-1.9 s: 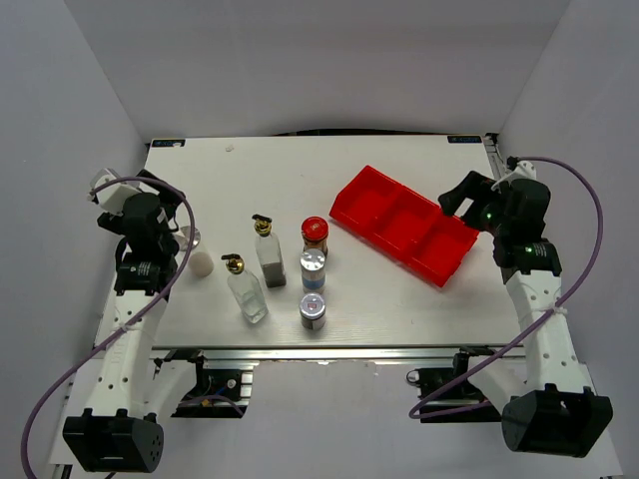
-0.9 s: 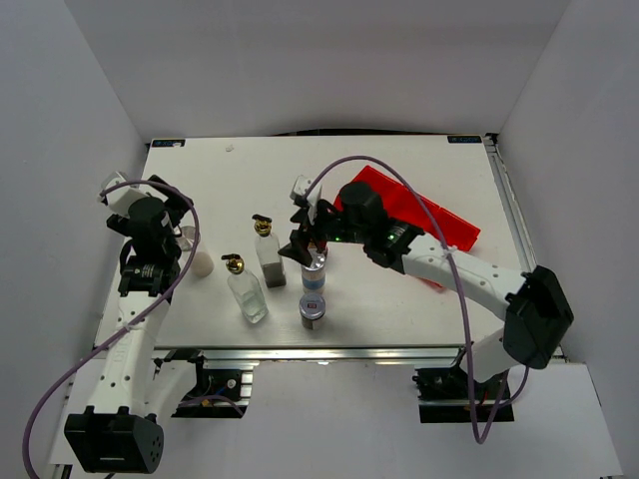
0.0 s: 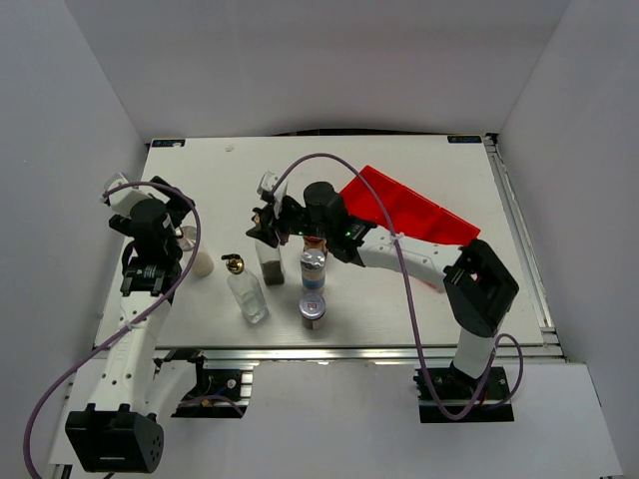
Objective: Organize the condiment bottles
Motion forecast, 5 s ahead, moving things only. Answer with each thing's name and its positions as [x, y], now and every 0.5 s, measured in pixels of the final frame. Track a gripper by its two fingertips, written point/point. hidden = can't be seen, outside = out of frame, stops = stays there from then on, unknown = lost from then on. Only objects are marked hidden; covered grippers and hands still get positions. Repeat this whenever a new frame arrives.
gold-spout glass bottle with dark contents: [268, 252] [261, 186] [325, 148] [359, 152] [376, 154] [378, 162] [377, 171] stops
robot's left gripper: [148, 213]/[175, 189] [148, 214]/[175, 190] [146, 215]/[173, 191] [147, 216]/[174, 192] [147, 217]/[174, 193] [147, 218]/[174, 194] [147, 218]/[174, 194] [147, 218]/[175, 194] [143, 202]/[170, 177] [165, 190]/[191, 169] [179, 220]/[212, 208]
robot's right gripper: [246, 230]/[251, 218] [241, 159]/[249, 147] [312, 95]/[324, 87] [346, 113]/[359, 107] [366, 117]/[377, 110] [368, 121]/[378, 113] [367, 139]/[376, 132] [363, 145]/[385, 128] [374, 131]/[401, 116] [392, 154]/[421, 146] [399, 165]/[430, 159]

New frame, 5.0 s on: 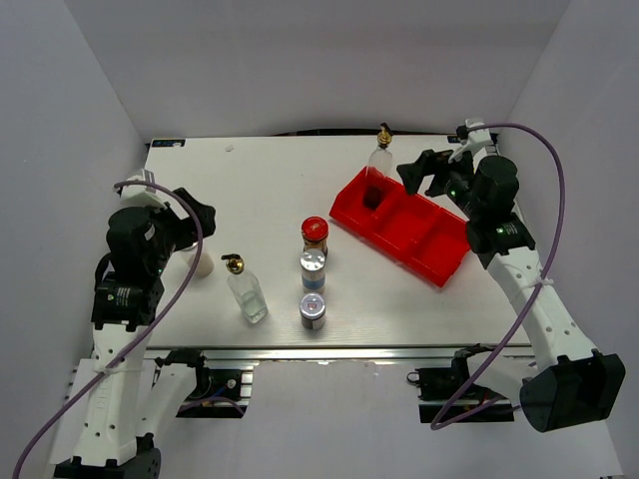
clear gold-spout glass bottle: [246, 290] [246, 290] [246, 290] [246, 290] [244, 290] [249, 288] [244, 253] [257, 202] [305, 138] [330, 154] [348, 172]
robot's left gripper: [179, 220]/[212, 208] [211, 227]/[242, 227] [218, 244]/[248, 246] [223, 257]/[253, 260] [229, 260]/[257, 264] [237, 256]/[251, 258] [230, 233]/[245, 233] [243, 168]/[259, 167] [298, 101]/[312, 102] [326, 115]/[338, 117] [349, 136]/[361, 140]
robot's right gripper: [399, 165]/[430, 159] [394, 175]/[422, 167] [393, 177]/[422, 167] [393, 177]/[422, 166] [394, 176]/[423, 166] [395, 176]/[425, 166] [397, 177]/[427, 167] [413, 171]/[447, 166] [435, 168]/[471, 169] [444, 168]/[479, 172] [447, 168]/[482, 173]

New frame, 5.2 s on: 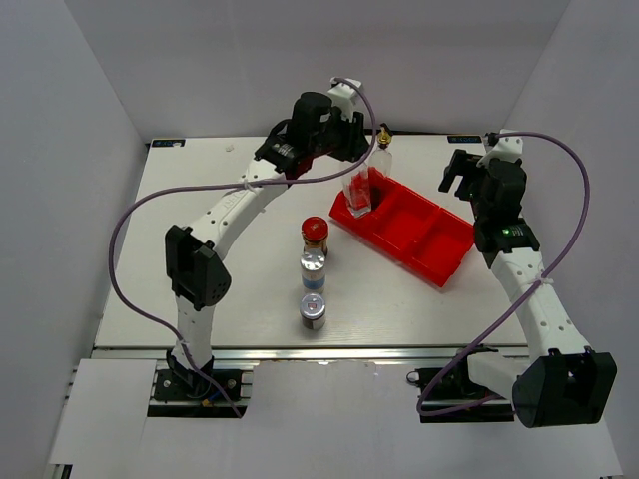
blue-label shaker: [313, 270] [313, 270] [313, 270] [313, 270] [313, 270] [313, 270] [313, 270] [312, 270] [326, 261] [394, 219] [415, 204]
robot's left gripper: [356, 141]/[368, 146] [357, 145]/[369, 149] [361, 155]/[373, 160] [356, 149]/[384, 161] [345, 142]/[377, 155] [270, 179]/[306, 182] [213, 215]/[246, 203] [209, 213]/[241, 200] [200, 219]/[233, 205] [194, 221]/[227, 206] [184, 228]/[215, 210]
robot's right gripper: [448, 168]/[483, 173] [449, 168]/[484, 173] [447, 170]/[482, 175] [446, 171]/[481, 175] [406, 192]/[435, 181] [346, 243]/[365, 215] [310, 264]/[333, 242] [298, 270]/[322, 251] [301, 258]/[321, 244] [393, 211]/[418, 207] [408, 194]/[431, 192]

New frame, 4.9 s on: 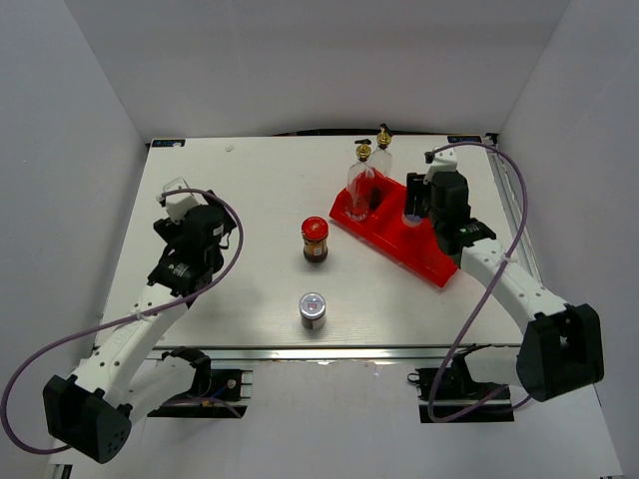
silver-lid shaker with beige contents: hidden hidden [194, 251] [197, 250] [209, 241] [276, 201] [361, 214] [396, 214] stops
robot's left gripper: [185, 228]/[216, 210] [175, 233]/[205, 213] [170, 240]/[199, 219] [173, 245]/[201, 225] [181, 244]/[205, 228] [271, 185]/[299, 184] [354, 186]/[380, 198] [389, 192]/[413, 205] [393, 193]/[416, 205] [388, 191]/[417, 205] [366, 181]/[398, 195]
robot's right gripper: [409, 194]/[433, 192] [403, 197]/[425, 194] [405, 189]/[436, 188] [418, 168]/[453, 169] [428, 183]/[463, 186] [453, 197]/[487, 210] [481, 208]/[510, 228] [485, 208]/[514, 228] [483, 208]/[512, 228] [475, 208]/[506, 226] [425, 218]/[455, 216]

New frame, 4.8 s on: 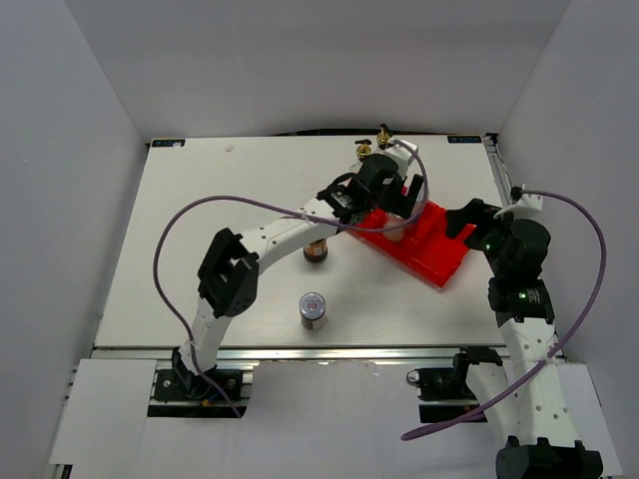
red-lid sauce jar: [315, 239] [315, 239] [315, 239] [320, 238] [378, 237] [435, 235] [446, 227] stops
robot's left gripper: [384, 187]/[413, 201] [259, 178]/[294, 175] [206, 215]/[237, 202] [199, 218]/[229, 205] [201, 223]/[231, 210] stops
robot's right gripper: [448, 211]/[480, 218] [356, 240]/[380, 221] [313, 249]/[335, 230] [302, 238]/[320, 223] [338, 245]/[360, 231] [422, 226]/[451, 228] [441, 216]/[469, 221] [439, 215]/[464, 220] [441, 201]/[473, 209] [358, 236]/[386, 222] [322, 318]/[332, 288]

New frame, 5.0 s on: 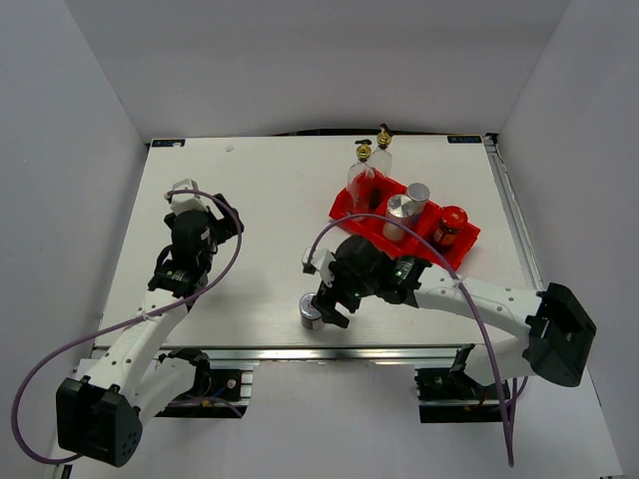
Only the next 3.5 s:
small white-lid jar: [313, 310] [335, 292] [357, 274] [406, 256] [432, 250] [435, 251] stops
robot's right gripper: [322, 320]/[331, 290] [305, 321]/[312, 293] [323, 301]/[335, 279] [405, 244]/[431, 241] [428, 237]/[453, 240] [422, 246]/[450, 250] [428, 231]/[461, 238] [462, 233]/[497, 248]

